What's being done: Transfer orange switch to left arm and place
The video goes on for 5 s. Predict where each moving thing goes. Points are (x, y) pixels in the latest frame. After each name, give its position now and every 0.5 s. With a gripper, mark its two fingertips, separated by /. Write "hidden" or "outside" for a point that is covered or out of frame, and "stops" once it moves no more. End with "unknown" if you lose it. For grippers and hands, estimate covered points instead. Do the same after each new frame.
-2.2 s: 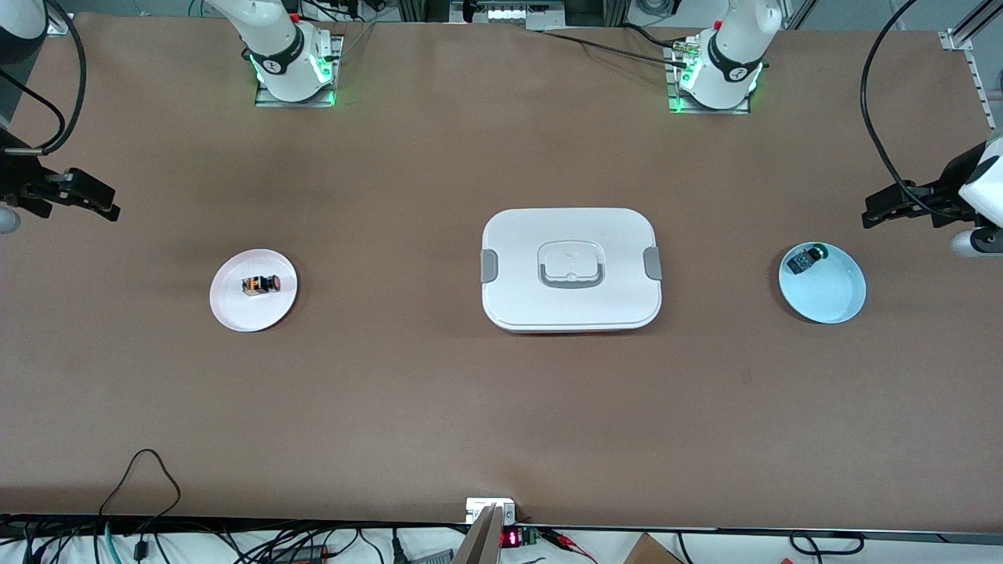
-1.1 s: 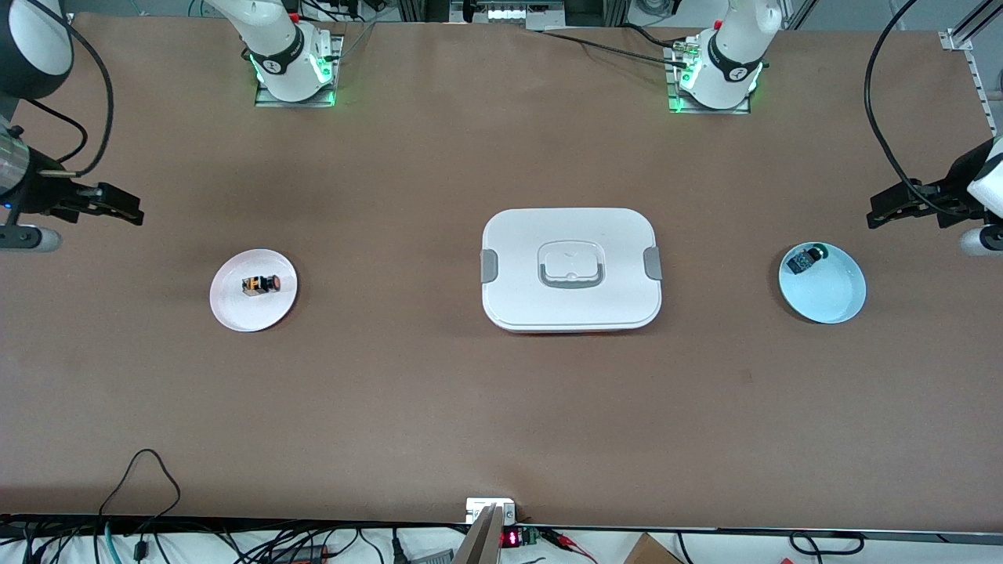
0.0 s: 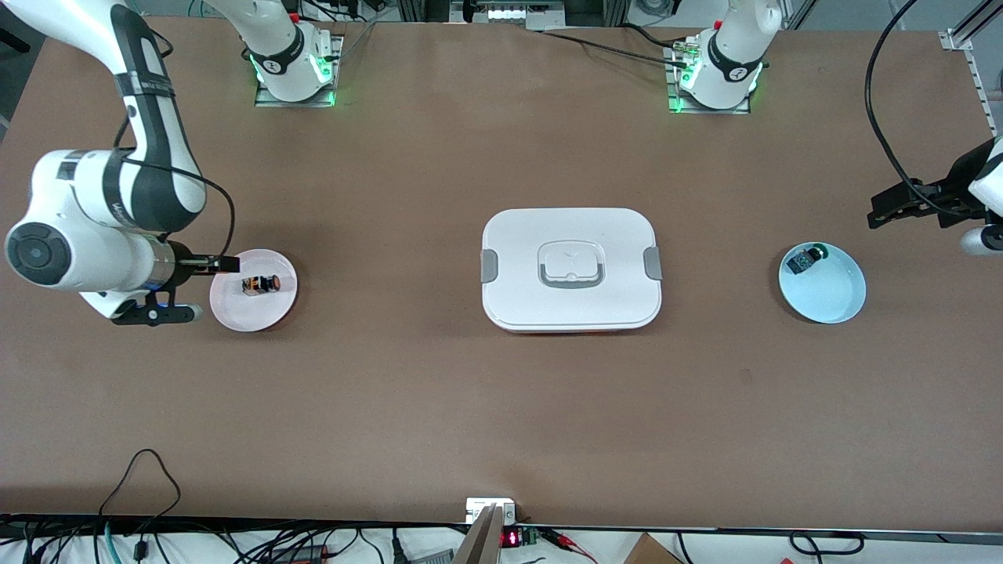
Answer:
orange and black switch: (262, 285) (262, 285) (262, 285) (262, 285) (262, 285) (268, 285) (273, 285) (267, 282) (247, 278) (248, 298) (302, 278)
robot's left gripper: (871, 222)/(937, 222) (871, 222)/(937, 222) (871, 222)/(937, 222) (872, 222)/(937, 222) (872, 222)/(937, 222) (872, 222)/(937, 222) (857, 221)/(912, 223) (829, 196)/(859, 205) (838, 191)/(835, 205) (840, 206)/(812, 224) (819, 233)/(780, 248)
robot's right gripper: (186, 268)/(233, 267) (210, 283)/(253, 281) (228, 287)/(270, 284) (235, 287)/(276, 284) (239, 287)/(279, 283) (243, 287)/(279, 283) (255, 291)/(285, 286) (244, 297)/(275, 287) (224, 296)/(257, 278) (240, 314)/(269, 283) (312, 299)/(331, 257)

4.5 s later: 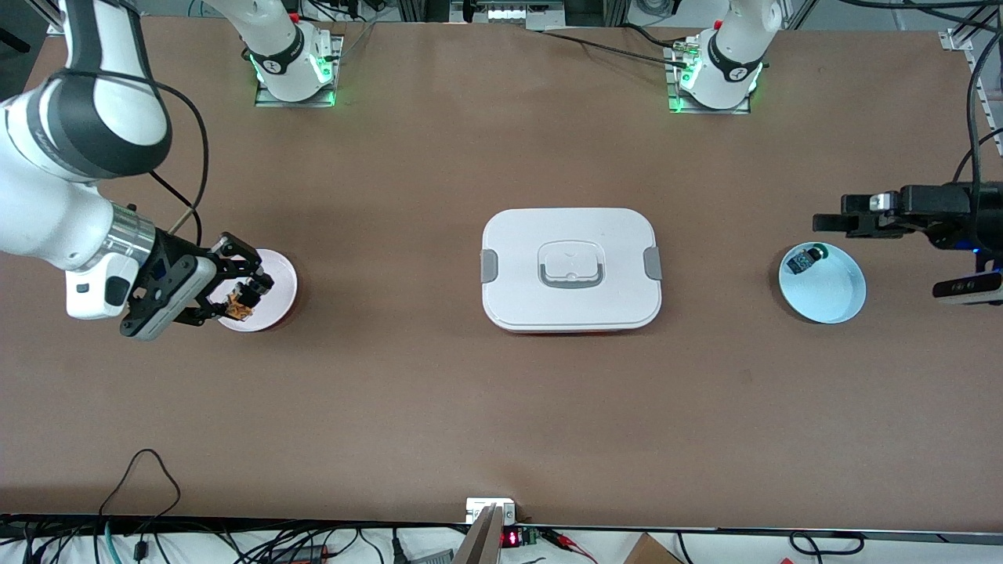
orange and black switch: (246, 299) (300, 279) (357, 262) (422, 247) (473, 240) (496, 247) (518, 254) (534, 258) stops
robot's left gripper: (840, 205)/(813, 222) (821, 233)/(782, 247) (765, 259)/(729, 270) (688, 299)/(661, 299) (592, 295)/(580, 302) (572, 278)/(564, 287) (543, 241)/(541, 254) (519, 241)/(522, 254) (529, 253)/(531, 262) (533, 259)/(534, 266) (531, 261)/(532, 266)
robot's right gripper: (240, 313)/(268, 283) (309, 300)/(329, 258) (363, 289)/(372, 240) (429, 274)/(429, 226) (516, 257)/(514, 209) (526, 271)/(528, 222) (528, 284)/(532, 236) (542, 282)/(546, 235) stops

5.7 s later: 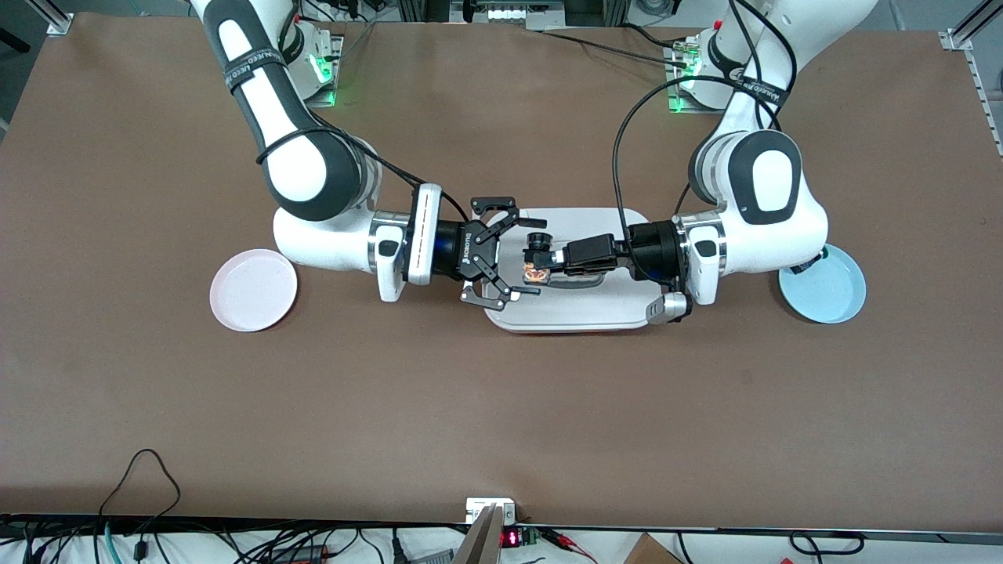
orange and black switch: (538, 258) (629, 257) (720, 256) (799, 256) (816, 263) (831, 270) (821, 278) stops
robot's left gripper: (533, 262)/(533, 267) (549, 268)/(550, 274) (659, 273)/(664, 279) (803, 254)/(817, 258) (846, 261)/(863, 262) (823, 274)/(838, 274) (810, 285)/(827, 285) (827, 295)/(871, 294) (896, 272)/(957, 272) (906, 244)/(972, 247) (866, 216)/(933, 216)
robot's right gripper: (540, 288)/(546, 226) (539, 289)/(545, 227) (467, 337)/(483, 276) (414, 326)/(431, 279) (358, 303)/(388, 274) (312, 261)/(354, 244) (221, 246)/(274, 234) (97, 245)/(153, 247) (65, 236)/(124, 240) (77, 239)/(133, 243) (61, 225)/(120, 229)

